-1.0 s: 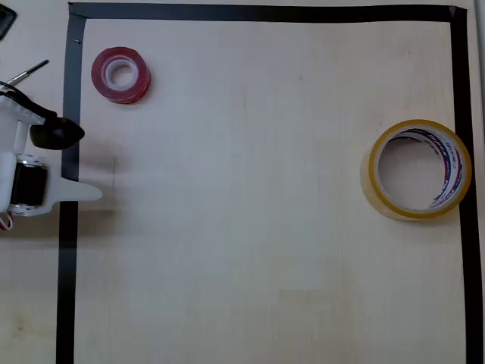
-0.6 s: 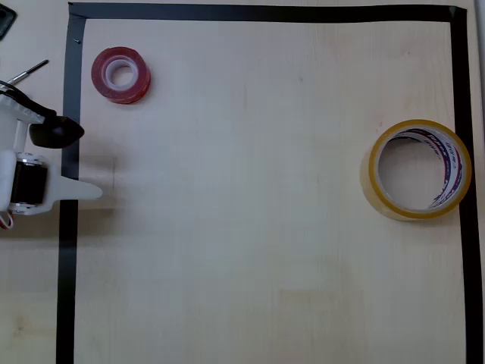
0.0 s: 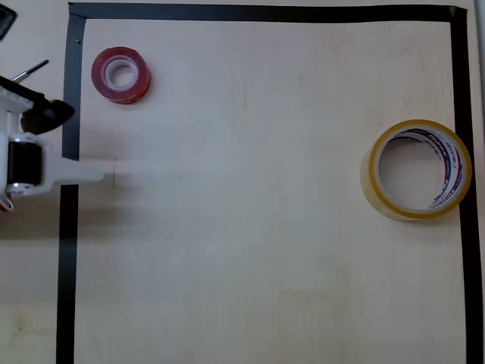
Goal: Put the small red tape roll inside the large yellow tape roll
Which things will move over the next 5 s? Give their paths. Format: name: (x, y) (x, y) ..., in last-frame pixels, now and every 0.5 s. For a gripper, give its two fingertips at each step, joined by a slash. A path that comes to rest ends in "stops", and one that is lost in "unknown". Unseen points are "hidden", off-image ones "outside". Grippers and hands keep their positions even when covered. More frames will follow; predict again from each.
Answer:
small red tape roll: (121, 75) (121, 75) (121, 75) (121, 75) (121, 76) (118, 78) (115, 82) (151, 96) (216, 107) (271, 108) (318, 111)
gripper: (102, 174)/(102, 174) (112, 131)/(112, 131) (103, 78)/(104, 77) (104, 80)/(114, 67) (99, 91)/(112, 75) (91, 105)/(108, 89) (95, 103)/(103, 96) (137, 114)/(146, 108) (217, 119)/(224, 114) (254, 127)/(259, 122) (307, 130)/(313, 125)

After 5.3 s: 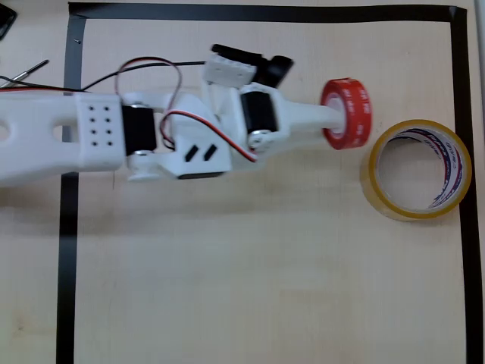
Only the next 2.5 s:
small red tape roll: (346, 114) (394, 143) (401, 162) (403, 176) stops
gripper: (341, 128)/(347, 123) (389, 155)/(394, 150) (382, 166)/(394, 161) (310, 154)/(310, 154) (155, 171)/(155, 171) (120, 188)/(120, 188)

